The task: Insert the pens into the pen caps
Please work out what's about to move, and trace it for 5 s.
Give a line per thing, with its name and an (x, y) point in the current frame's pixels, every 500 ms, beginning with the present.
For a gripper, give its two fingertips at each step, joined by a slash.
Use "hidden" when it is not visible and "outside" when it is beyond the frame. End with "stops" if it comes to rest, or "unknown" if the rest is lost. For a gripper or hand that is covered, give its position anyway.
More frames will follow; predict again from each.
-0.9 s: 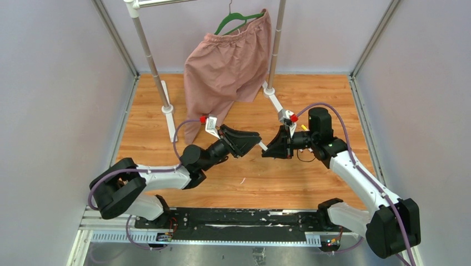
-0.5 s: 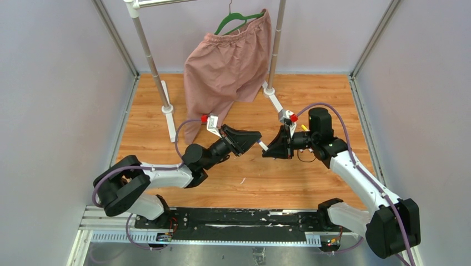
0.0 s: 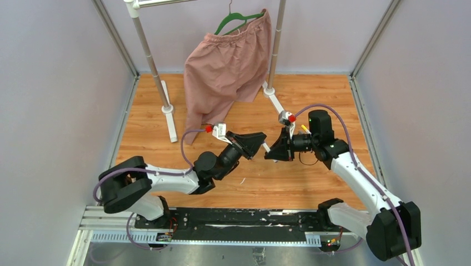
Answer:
white marker pen: (269, 152) (277, 164) (277, 165) (276, 161) (272, 152) (277, 140) (288, 135) (295, 136) (300, 138) (301, 143) (301, 144)
purple pen cap: (262, 141) hidden hidden hidden (266, 137) (271, 128) (282, 125) (288, 127) (293, 129) (293, 133) (293, 134)
robot's left gripper: (265, 136)/(266, 136) (272, 148)/(273, 148) (276, 150)/(278, 150) (273, 147)/(275, 148) (268, 156)/(275, 161) (254, 162)/(267, 178) (231, 144)/(250, 157) (226, 147)/(246, 159) stops
robot's right gripper: (264, 154)/(264, 153) (273, 165)/(274, 164) (273, 166)/(274, 166) (271, 163)/(271, 162) (267, 154)/(267, 153) (271, 142)/(271, 141) (287, 138)/(288, 137) (301, 140)/(302, 140) (302, 144)/(304, 143) (302, 144)/(305, 142) (300, 138)/(312, 130)

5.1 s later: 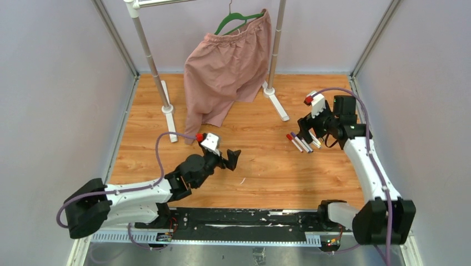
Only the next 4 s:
robot's left gripper: (221, 140)/(241, 150) (194, 106)/(216, 115) (167, 110)/(191, 120) (163, 115)/(186, 127) (169, 118)/(192, 131) (173, 119)/(195, 132) stops
robot's right gripper: (300, 133)/(316, 121) (311, 103)/(334, 90) (309, 95)/(332, 81) (307, 98)/(329, 83) (307, 97)/(328, 84) (308, 99)/(328, 86) (307, 101)/(328, 89) stops

